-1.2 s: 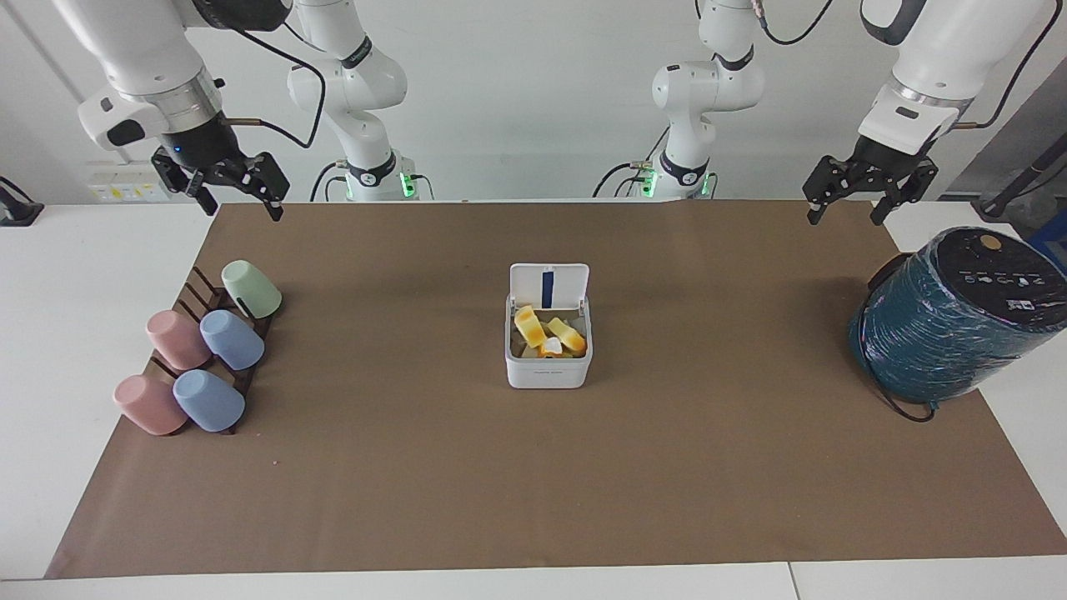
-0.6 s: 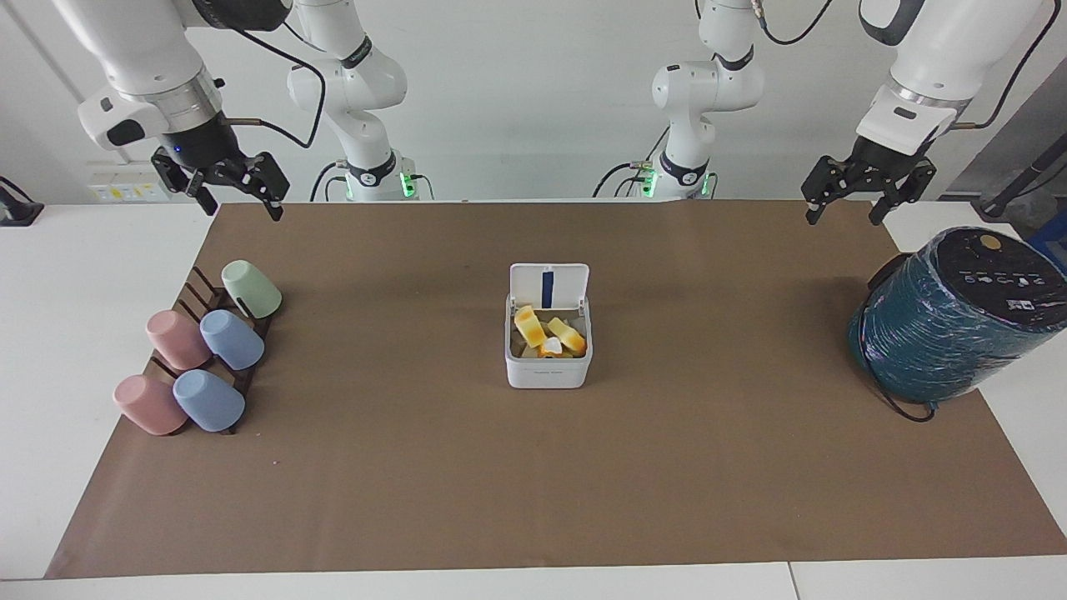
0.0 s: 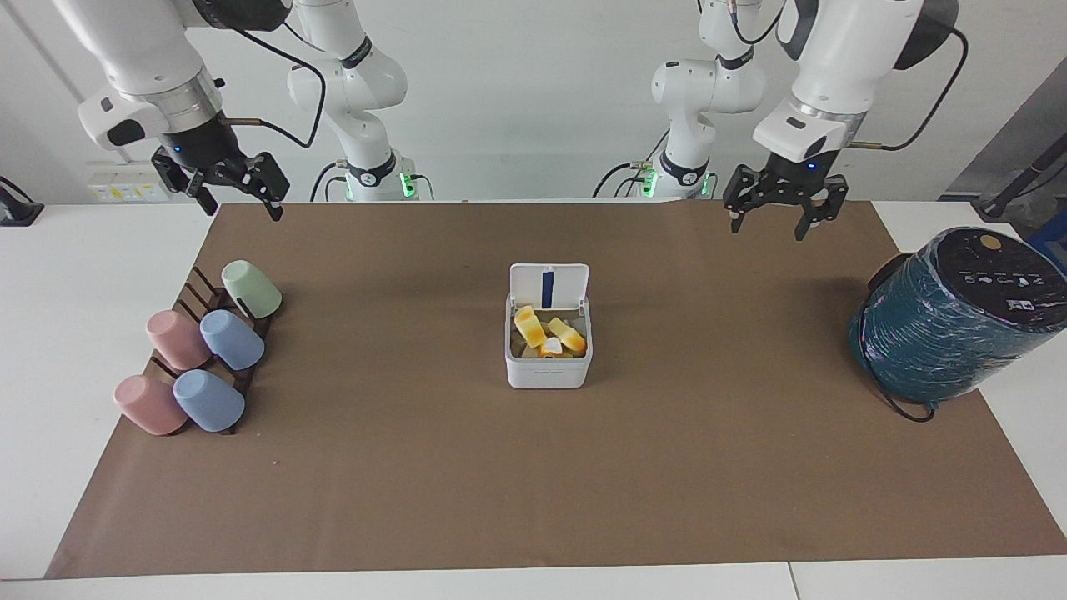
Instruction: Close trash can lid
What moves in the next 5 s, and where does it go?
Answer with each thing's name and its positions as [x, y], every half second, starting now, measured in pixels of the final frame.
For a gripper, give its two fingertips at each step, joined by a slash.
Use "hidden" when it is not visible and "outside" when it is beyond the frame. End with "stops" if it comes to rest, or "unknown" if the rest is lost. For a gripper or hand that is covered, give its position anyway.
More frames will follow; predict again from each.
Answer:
white trash can lid: [549, 287] [549, 287] [549, 287] [549, 293] [549, 305] [549, 321] stops
robot's left gripper: [737, 230]/[796, 236] [637, 229]/[663, 232] [580, 243]/[581, 243] [563, 282]/[564, 282] [567, 308]/[568, 308] [561, 333]/[561, 333] [559, 337]/[559, 337] [565, 319]/[566, 319] [615, 301]/[622, 301] [684, 294]/[731, 296] [770, 268]/[827, 269]

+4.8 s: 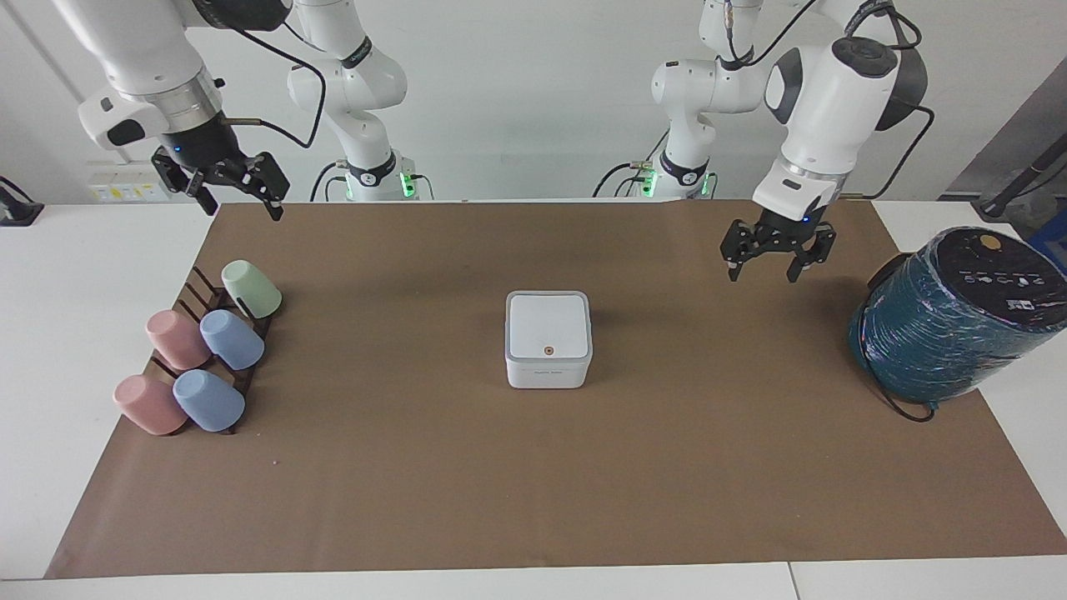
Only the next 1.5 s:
robot's left gripper: [737, 278]/[791, 279] [816, 250]/[876, 249] [850, 231]/[912, 228] [841, 221]/[899, 219]

